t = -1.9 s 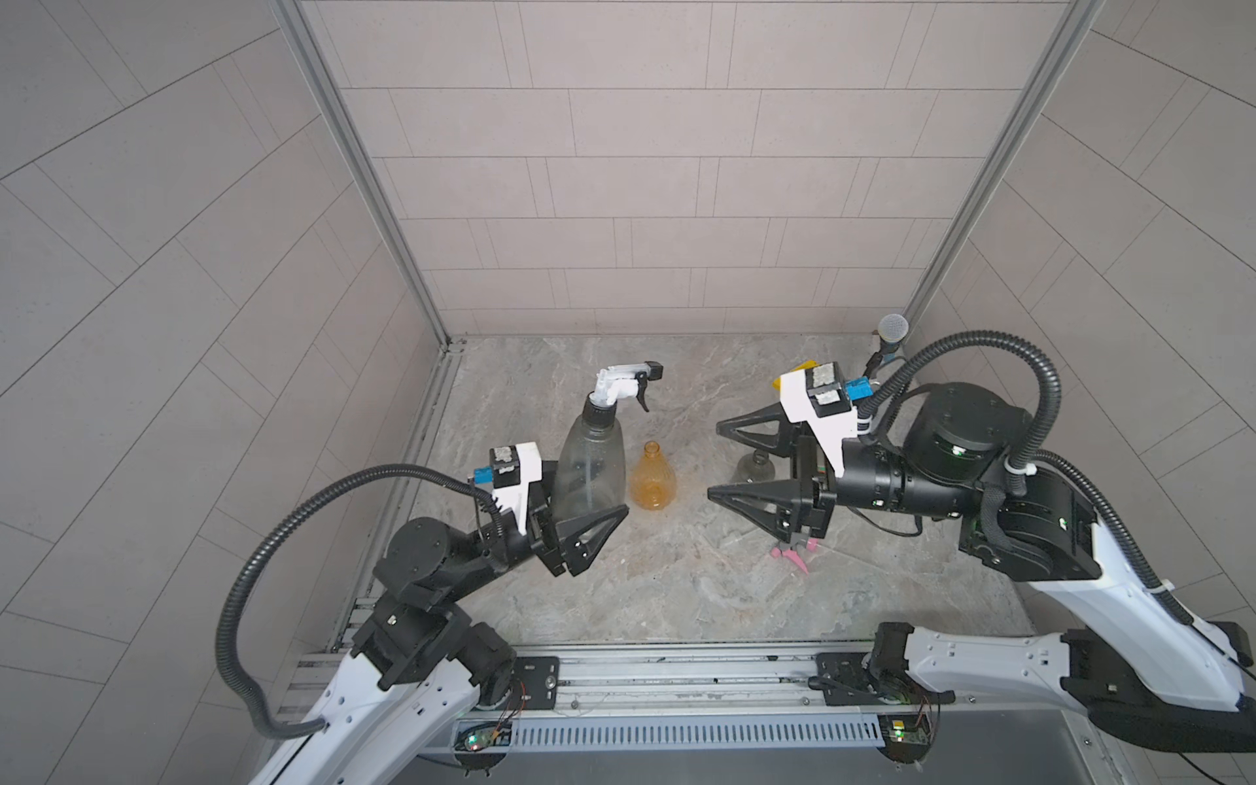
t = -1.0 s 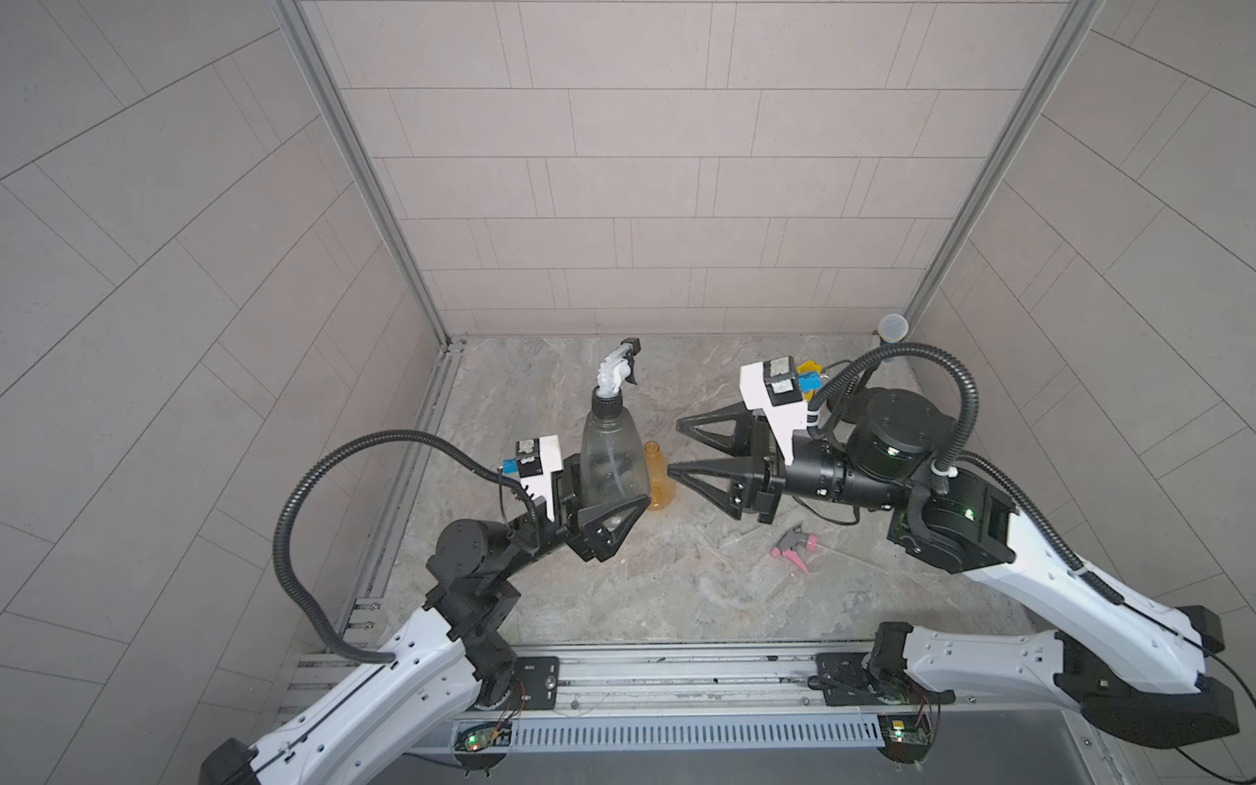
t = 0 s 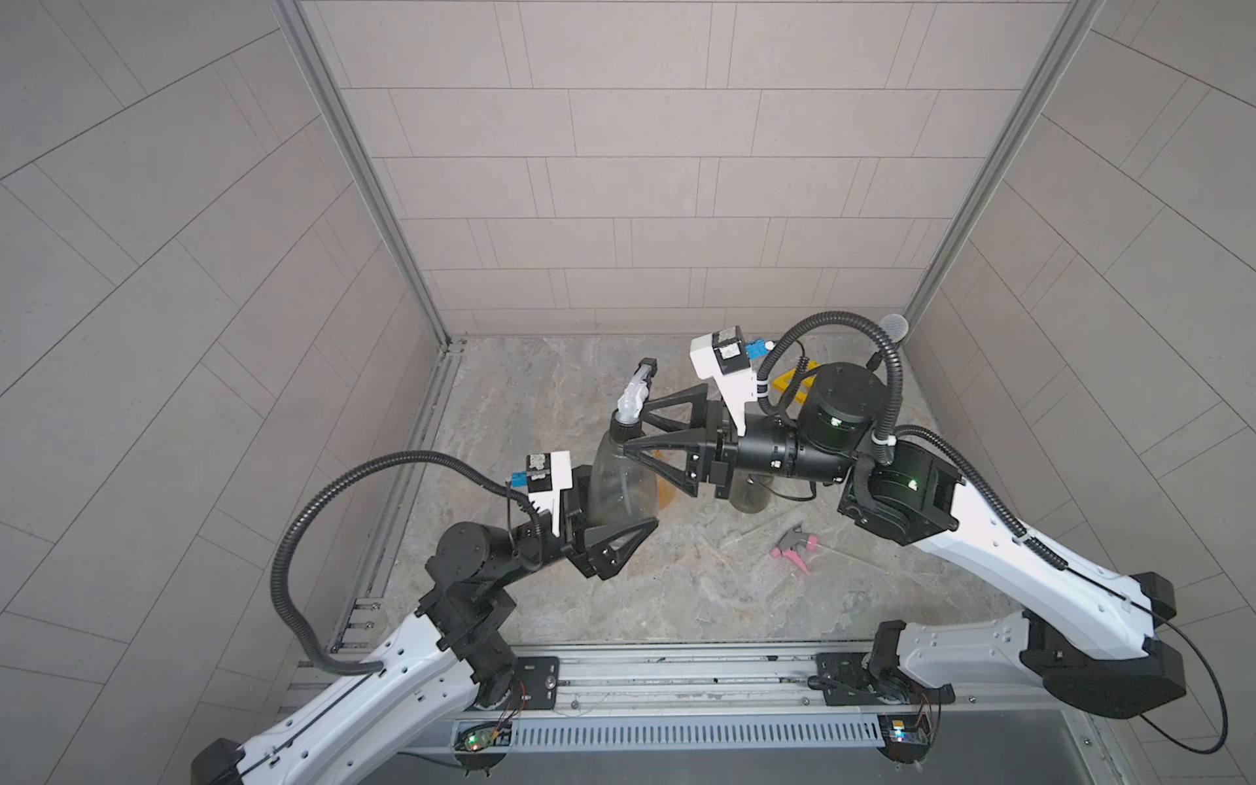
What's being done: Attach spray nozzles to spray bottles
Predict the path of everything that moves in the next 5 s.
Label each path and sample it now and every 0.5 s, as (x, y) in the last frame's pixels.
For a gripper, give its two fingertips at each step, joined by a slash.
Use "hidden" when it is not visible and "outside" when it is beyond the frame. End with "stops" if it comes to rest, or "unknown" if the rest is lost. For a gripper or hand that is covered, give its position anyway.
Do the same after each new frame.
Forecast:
white and black spray nozzle: (634, 398) (642, 400) (644, 405) (647, 409) (646, 413) (645, 422) (639, 434) stops
left gripper: (657, 520)/(628, 471) (661, 524)/(630, 473) (659, 522)/(627, 472) (656, 520)/(625, 471) (656, 526)/(626, 474) (658, 529)/(629, 477) (660, 532)/(632, 479) (662, 543)/(637, 487) stops
right gripper: (622, 447)/(636, 408) (618, 445)/(632, 414) (625, 469)/(647, 429) (632, 492)/(662, 444) (719, 418)/(741, 389) (674, 432)/(691, 406) (674, 467)/(688, 429) (687, 470)/(694, 420) (657, 481)/(654, 430) (645, 468)/(649, 425) (634, 464)/(642, 431)

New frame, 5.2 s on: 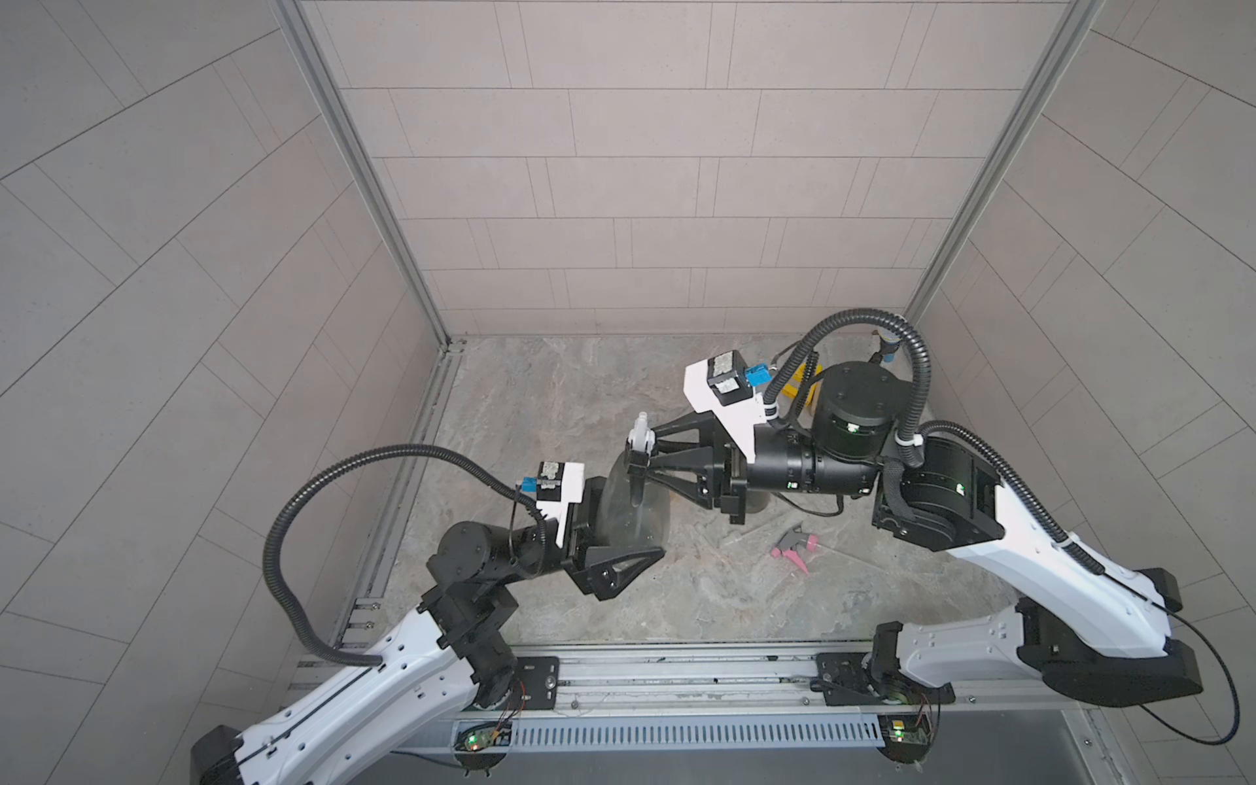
translucent grey spray bottle: (630, 510) (626, 502) (624, 495) (628, 500) (628, 500) (628, 503) (628, 504) (626, 498) (620, 489) stops
white and black spray nozzle: (640, 444) (630, 438) (612, 418) (620, 426) (620, 426) (623, 428) (626, 430) (627, 421) (637, 407) (650, 409) (640, 416)
left gripper: (663, 551)/(640, 493) (663, 536)/(634, 481) (661, 528)/(632, 475) (663, 538)/(636, 483) (663, 540)/(636, 485) (665, 541)/(636, 486) (664, 540)/(635, 485) (661, 531)/(631, 478) (653, 518)/(624, 467) stops
right gripper: (630, 463)/(640, 434) (626, 461)/(640, 434) (699, 438)/(720, 387) (630, 463)/(642, 414) (628, 459)/(640, 420) (629, 457)/(641, 424) (628, 455)/(642, 427) (624, 447)/(645, 425) (624, 464)/(650, 437) (657, 476)/(683, 429) (675, 504)/(687, 437)

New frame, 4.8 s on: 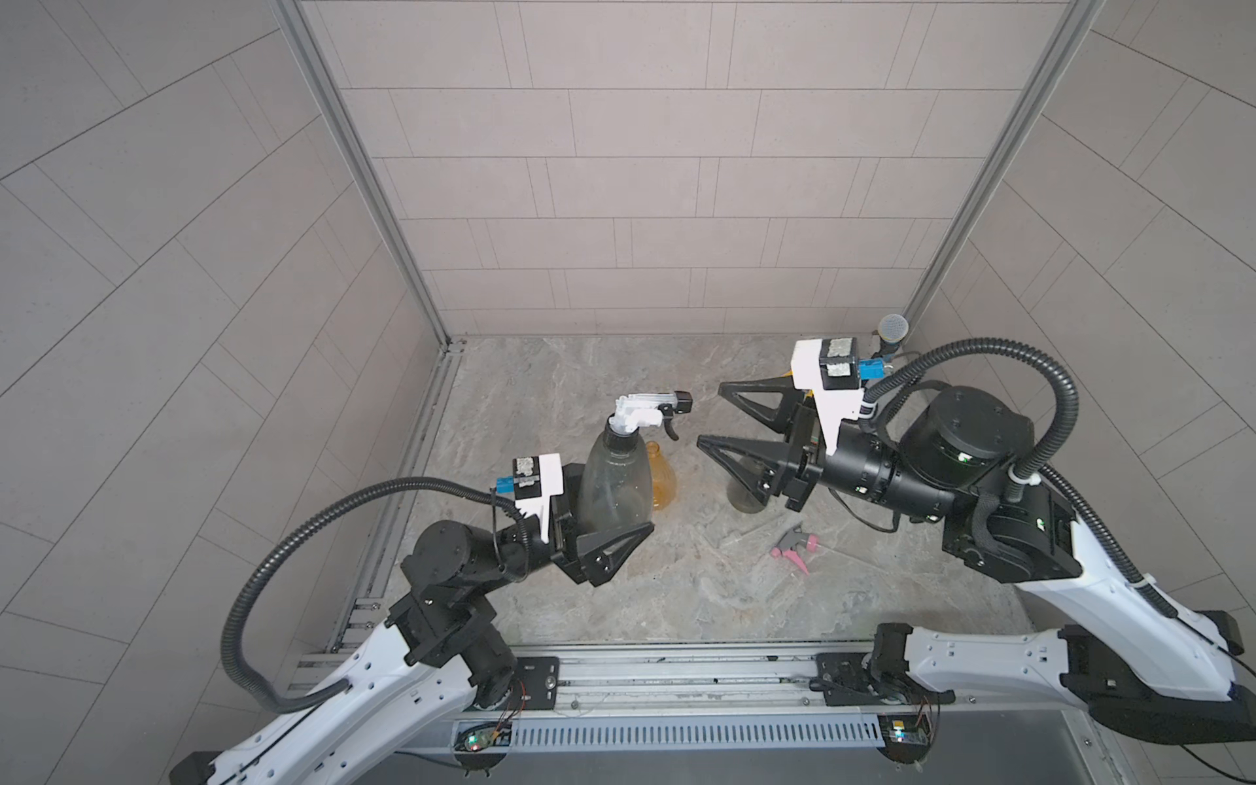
white and black spray nozzle: (648, 414) (628, 420) (628, 432) (633, 436) (638, 440) (634, 447) (618, 418) stops
left gripper: (653, 524)/(620, 471) (656, 520)/(624, 465) (661, 532)/(630, 475) (663, 541)/(635, 481) (665, 549)/(640, 487) (663, 544)/(636, 485) (659, 524)/(628, 471) stops
right gripper: (697, 442)/(718, 389) (642, 597)/(640, 510) (671, 463)/(679, 402) (657, 461)/(663, 412) (644, 459)/(648, 422) (636, 463)/(648, 430) (618, 465)/(650, 426) (623, 458)/(648, 422) (628, 451)/(647, 417) (630, 445)/(645, 415) (620, 444)/(644, 420)

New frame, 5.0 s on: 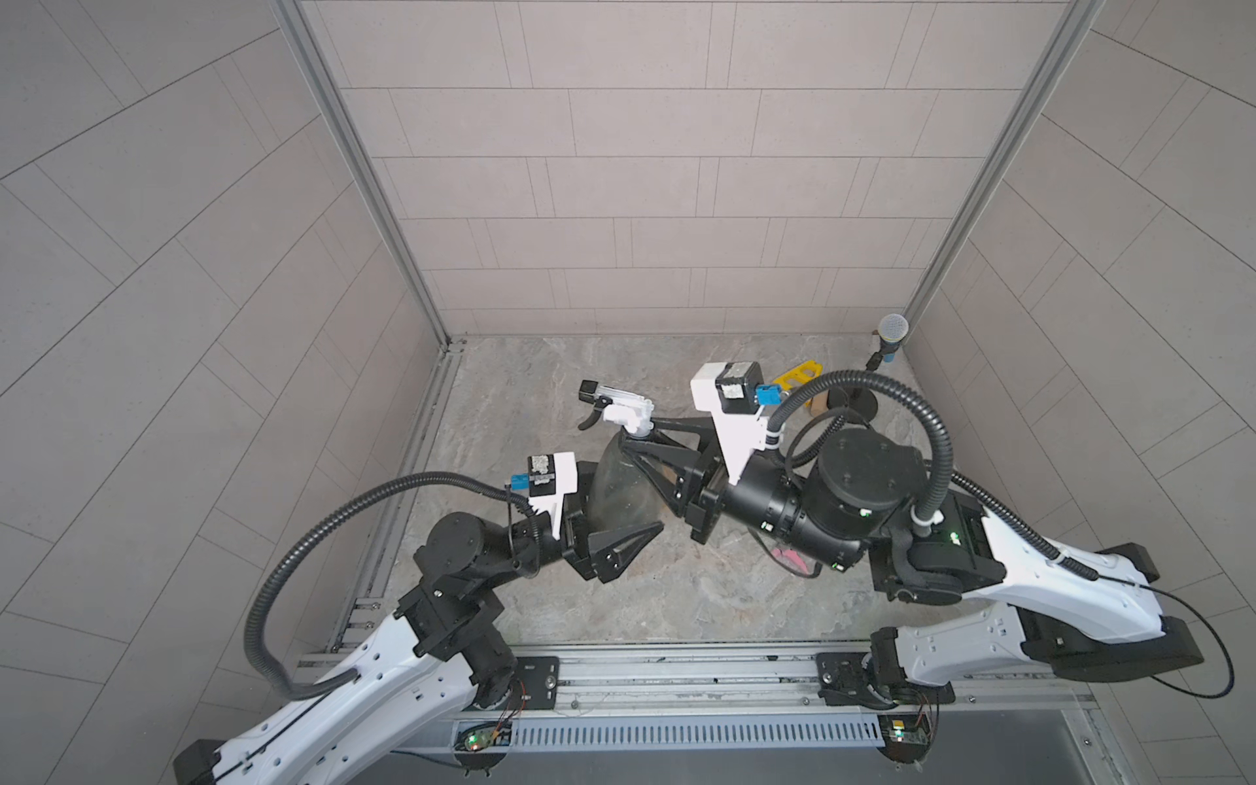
white and black spray nozzle: (620, 410) (625, 392) (645, 398) (642, 407) (640, 416) (650, 430) (644, 436) (638, 443) (630, 445) (613, 423) (610, 419)
left gripper: (663, 524)/(630, 469) (653, 512)/(623, 461) (660, 513)/(627, 462) (663, 515)/(630, 464) (665, 518)/(634, 467) (673, 540)/(648, 481) (671, 549)/(646, 487) (667, 549)/(641, 488) (662, 545)/(636, 485) (657, 523)/(625, 468) (657, 520)/(623, 466)
right gripper: (620, 444)/(644, 420) (622, 443)/(652, 407) (678, 441)/(692, 387) (682, 477)/(690, 420) (687, 512)/(687, 453) (650, 467)/(656, 408) (650, 463)/(652, 416) (643, 466)/(647, 426) (642, 470)/(650, 432) (661, 473)/(681, 423) (658, 471)/(681, 422)

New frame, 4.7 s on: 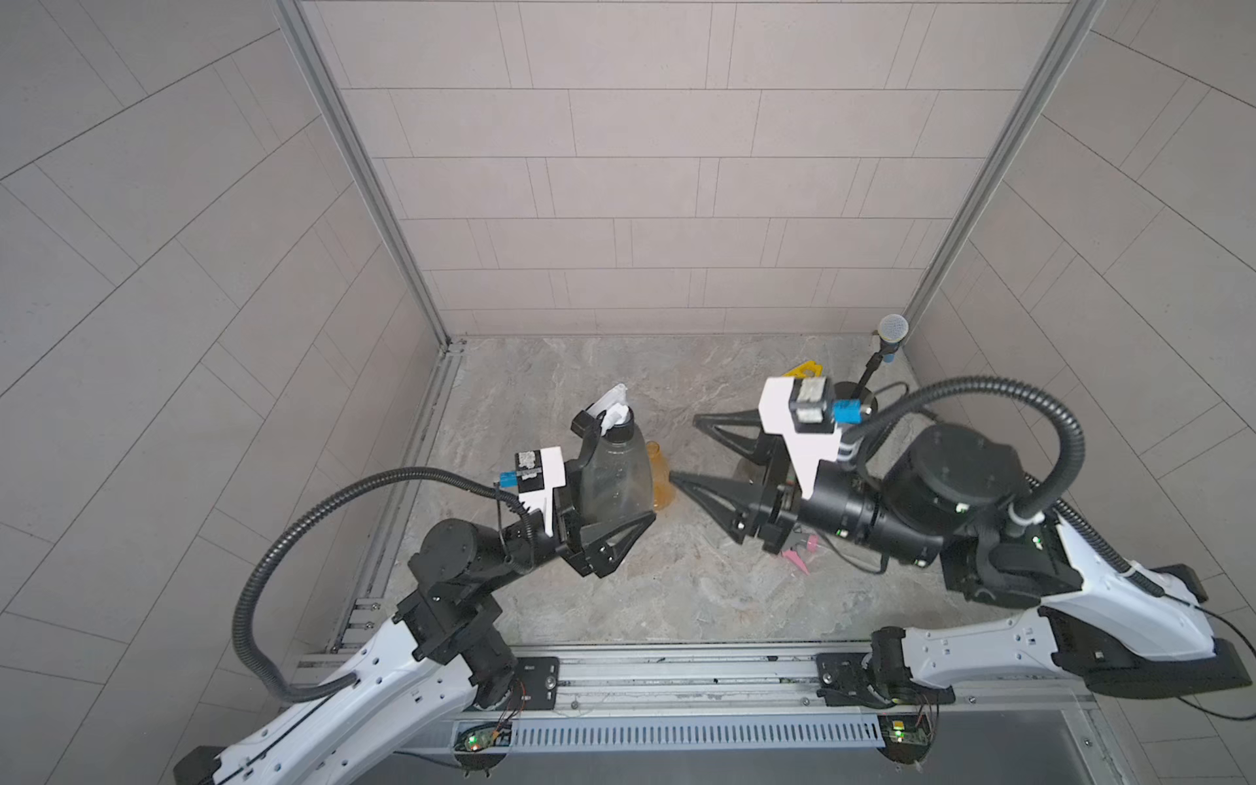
translucent grey spray bottle: (616, 483) (619, 491) (622, 499) (624, 503) (625, 501) (627, 500) (628, 505) (620, 505) (612, 491) (624, 489) (622, 494)
left gripper: (656, 514)/(620, 461) (658, 524)/(625, 469) (661, 534)/(631, 476) (663, 539)/(634, 480) (663, 537)/(634, 480) (664, 538)/(635, 480) (664, 545)/(636, 485) (658, 540)/(628, 482) (650, 520)/(618, 467) (661, 526)/(632, 471) (660, 528)/(630, 473)
right gripper: (669, 475)/(693, 420) (650, 468)/(672, 424) (632, 461)/(652, 428) (622, 460)/(640, 428) (628, 466)/(640, 422) (632, 469)/(640, 419) (627, 462)/(638, 424) (613, 465)/(633, 429) (605, 475)/(640, 424) (634, 455)/(642, 404) (614, 452)/(634, 415)

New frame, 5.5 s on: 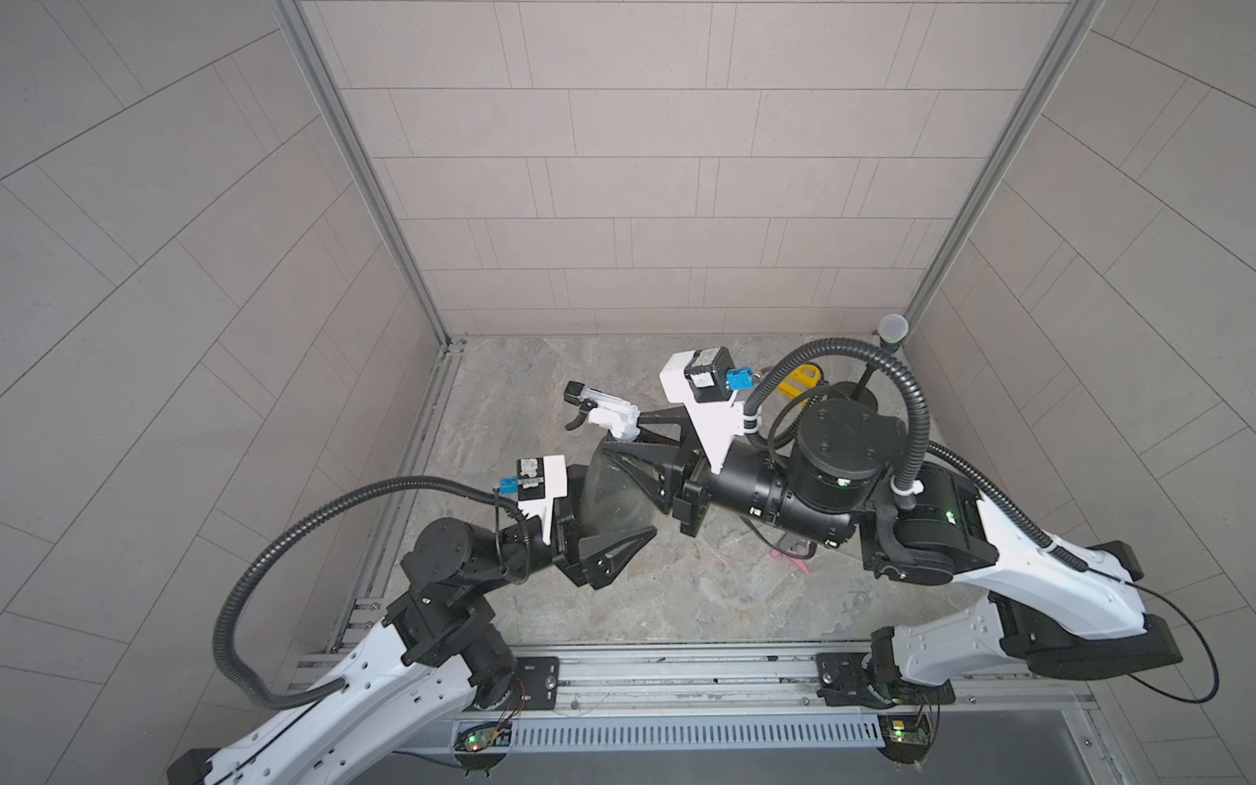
translucent grey spray bottle: (616, 497) (621, 484) (632, 479) (630, 480) (634, 459) (616, 439) (572, 453) (562, 455) (560, 458) (561, 465) (561, 469)
white and black spray nozzle: (606, 412) (617, 399) (629, 392) (629, 392) (636, 378) (615, 371) (557, 404) (546, 414) (545, 419) (543, 426) (542, 430)
left gripper: (656, 528)/(624, 473) (659, 516)/(626, 463) (667, 514)/(635, 461) (665, 514)/(634, 463) (623, 514)/(590, 463) (533, 511)/(494, 461) (480, 513)/(435, 467) (476, 515)/(429, 471) stops
right gripper: (600, 445)/(626, 420) (649, 398)/(672, 357) (624, 411)/(643, 374) (616, 408)/(634, 383) (624, 389)/(640, 371) (603, 382)/(617, 368) (546, 412)/(560, 400) (538, 422)/(552, 410) (538, 427)/(552, 414) (538, 434)/(552, 418) (543, 436)/(551, 415)

